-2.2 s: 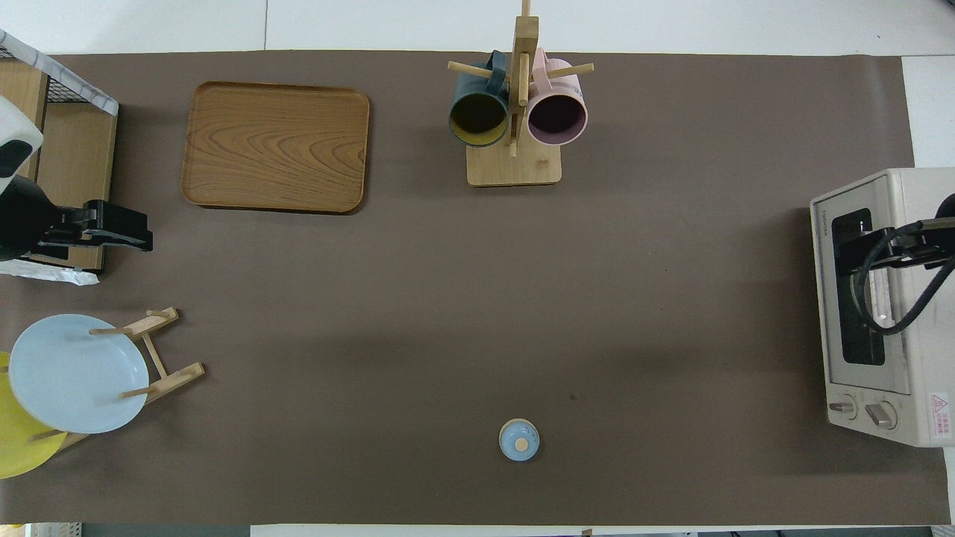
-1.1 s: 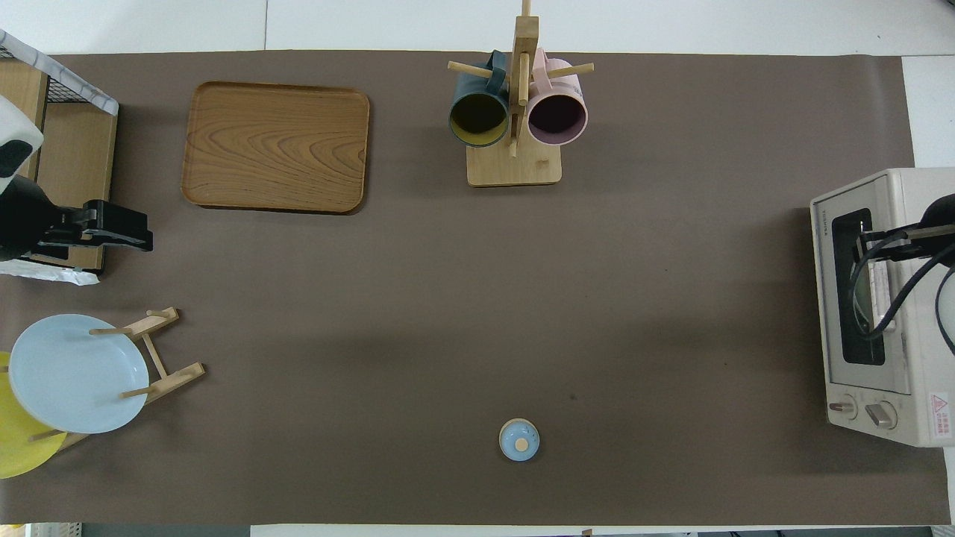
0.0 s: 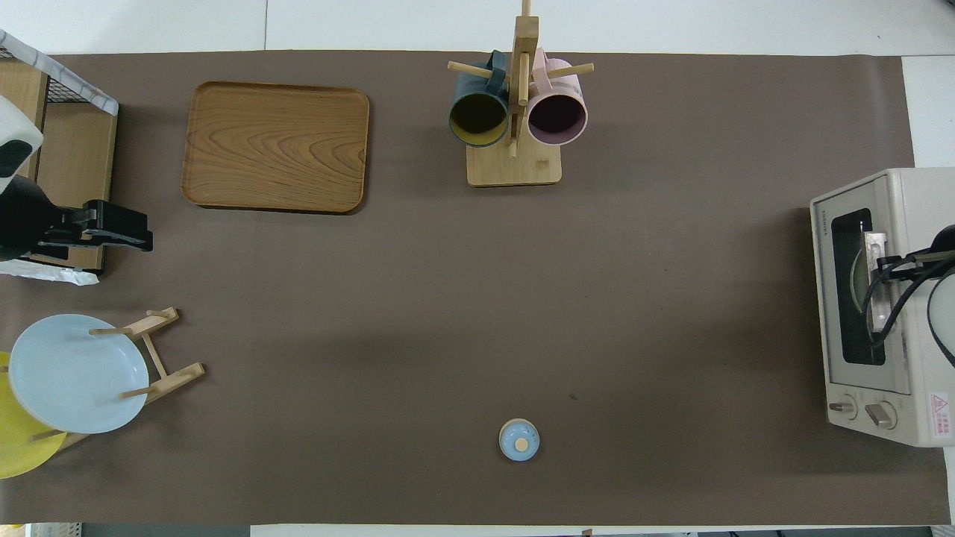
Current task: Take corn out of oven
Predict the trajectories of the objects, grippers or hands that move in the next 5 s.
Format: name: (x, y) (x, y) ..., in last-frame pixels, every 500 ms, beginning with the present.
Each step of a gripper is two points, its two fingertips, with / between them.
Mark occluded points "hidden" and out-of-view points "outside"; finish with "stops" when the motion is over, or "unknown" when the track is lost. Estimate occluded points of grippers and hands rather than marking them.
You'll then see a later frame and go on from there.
toaster oven door: (859, 280) (838, 284) (808, 287) (781, 290) stops
light green plate: hidden hidden hidden hidden hidden hidden hidden (849, 280) (847, 281) (829, 275) (800, 260)
yellow corn cob: hidden (885, 274) hidden hidden hidden hidden hidden (837, 283) (837, 284) (836, 286) hidden
robot's right gripper: (886, 274)/(886, 274) (841, 273)/(840, 273) (775, 270)/(775, 270) (726, 272)/(726, 272) (712, 272)/(711, 273) (685, 264)/(674, 265) (798, 284)/(772, 283) (804, 297)/(777, 295) (803, 300)/(776, 299) (791, 297)/(787, 298) (686, 260)/(685, 260)

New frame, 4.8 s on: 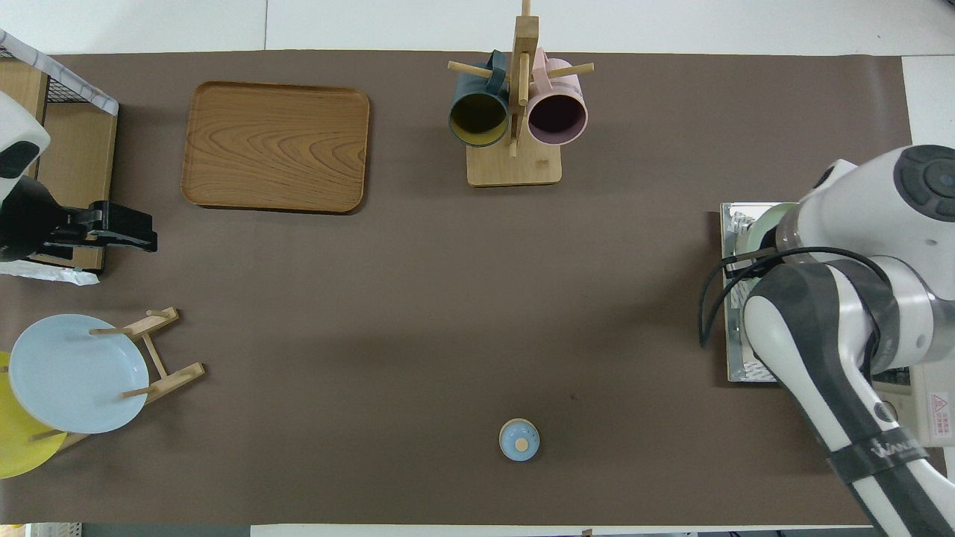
toaster oven door: (774, 292) (774, 292) (774, 292) (774, 292) (774, 292) (774, 292) (774, 292) (781, 291) (806, 288) (859, 280) (859, 280)
light green plate: (800, 260) hidden (504, 295) stops
yellow corn cob: hidden hidden (518, 301) (505, 300) hidden (504, 300) (504, 300) (504, 300) (504, 300) (503, 296) (466, 263)
robot's left gripper: (148, 239)/(67, 248) (148, 239)/(68, 248) (146, 239)/(66, 248) (146, 239)/(65, 248) (156, 239)/(76, 247) (247, 263)/(170, 260) (430, 311)/(362, 309) (527, 315)/(471, 313) (540, 311)/(487, 307) (530, 310)/(500, 308) (483, 271)/(451, 272)
robot's right gripper: (745, 273)/(743, 273) (558, 265)/(557, 265) (457, 292)/(455, 292) (459, 286)/(442, 283) (539, 253)/(538, 253) (644, 267)/(643, 267) (707, 271)/(706, 271) (715, 275)/(714, 275) (763, 271)/(762, 271) (874, 285)/(873, 285) (864, 260)/(849, 262)

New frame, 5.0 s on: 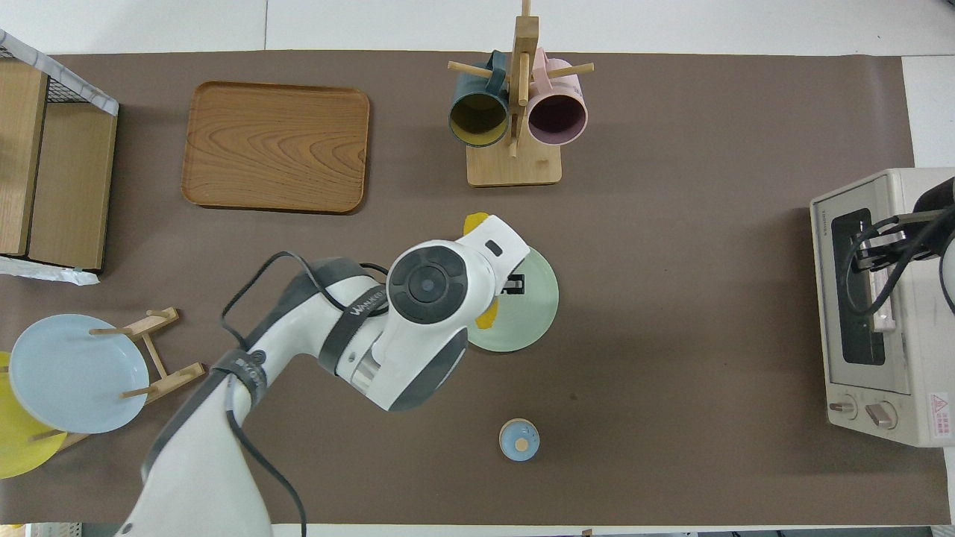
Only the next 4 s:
yellow corn cob: (482, 272) (317, 178) (279, 128) stops
robot's left gripper: (494, 278)/(462, 279) (329, 184)/(297, 188) (286, 127)/(258, 131) (292, 135)/(263, 136) (286, 127)/(234, 129) (188, 145)/(119, 148) (105, 244)/(15, 246) (125, 235)/(42, 239) unknown
robot's right gripper: (868, 262)/(854, 263) (893, 256)/(831, 264) (894, 253)/(816, 265) (903, 253)/(826, 263) (907, 249)/(829, 260) (915, 248)/(835, 258) stops

